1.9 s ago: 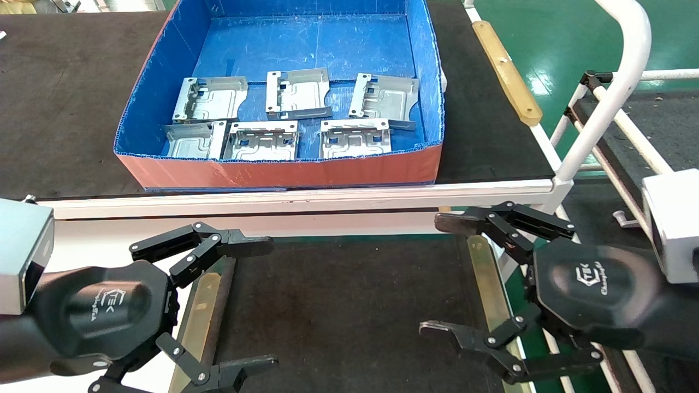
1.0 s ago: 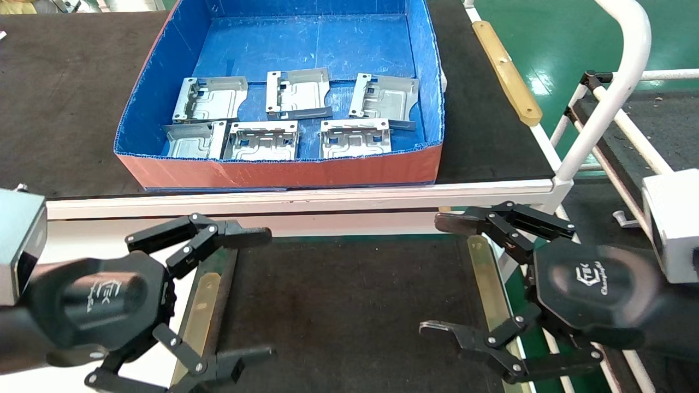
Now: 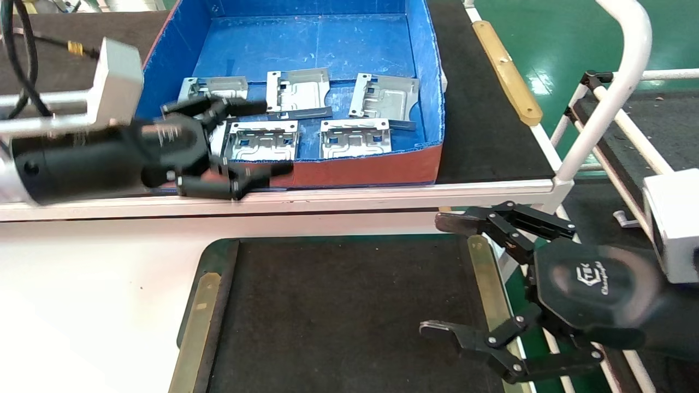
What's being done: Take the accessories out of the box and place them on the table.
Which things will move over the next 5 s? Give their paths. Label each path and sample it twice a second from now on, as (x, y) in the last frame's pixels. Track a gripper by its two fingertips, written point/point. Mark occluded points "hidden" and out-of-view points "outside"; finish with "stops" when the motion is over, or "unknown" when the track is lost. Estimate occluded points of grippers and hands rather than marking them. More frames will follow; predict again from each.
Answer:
robot's left gripper: (278, 160)/(258, 110) (278, 91)/(249, 55) (281, 71)/(248, 43) (281, 78)/(248, 52) (280, 85)/(247, 61) (285, 95)/(252, 72) (283, 102)/(250, 79) (283, 101)/(251, 80) (281, 98)/(257, 81) (276, 92)/(265, 84) (276, 78)/(271, 74)
robot's right gripper: (471, 316)/(472, 229) (471, 316)/(472, 229) (471, 316)/(472, 229) (471, 316)/(472, 229) (471, 316)/(472, 229) (471, 316)/(472, 229) (471, 316)/(473, 229) (470, 313)/(471, 230) (461, 299)/(463, 238) (453, 278)/(455, 254) (452, 268)/(453, 262)

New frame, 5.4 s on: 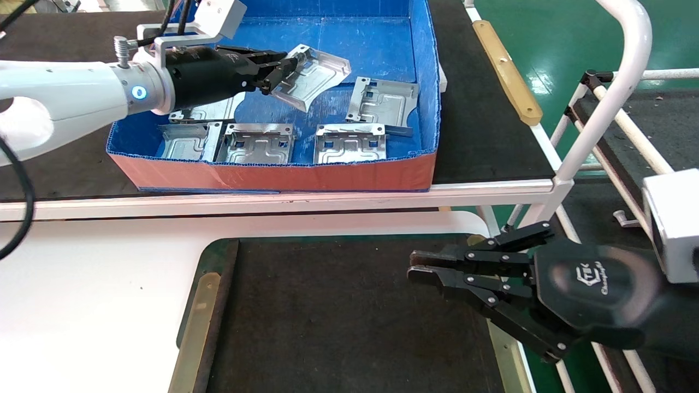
silver metal bracket: (312, 77) (325, 86) (330, 119) (334, 173) (349, 245) (380, 309) (410, 328) (426, 319) (432, 314) (435, 321) (431, 317)
robot's left gripper: (285, 64)/(280, 61) (302, 63)/(298, 58) (316, 88)/(312, 81) (328, 130)/(326, 121) (349, 205)/(348, 195) (383, 284)/(383, 274) (405, 306)/(404, 298) (418, 299)/(417, 292) (425, 295)/(424, 289) (426, 304)/(425, 298) (422, 297)/(421, 290)
robot's right gripper: (452, 268)/(453, 262) (454, 279)/(455, 253) (461, 300)/(463, 238) (470, 313)/(471, 230) stops

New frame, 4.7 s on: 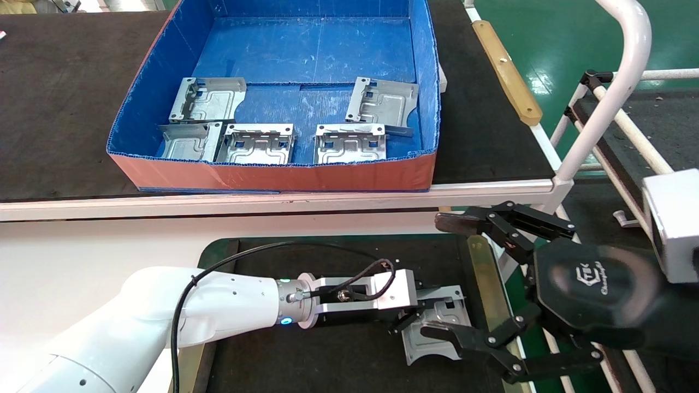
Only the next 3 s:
silver metal bracket: (436, 324) (428, 312) (428, 298) (434, 306) (438, 314) stops
robot's left gripper: (427, 303)/(426, 296) (415, 288)/(414, 282) (410, 277)/(409, 270) (416, 281)/(415, 275) (425, 288)/(424, 282) (426, 290)/(425, 282) (426, 295)/(423, 274)

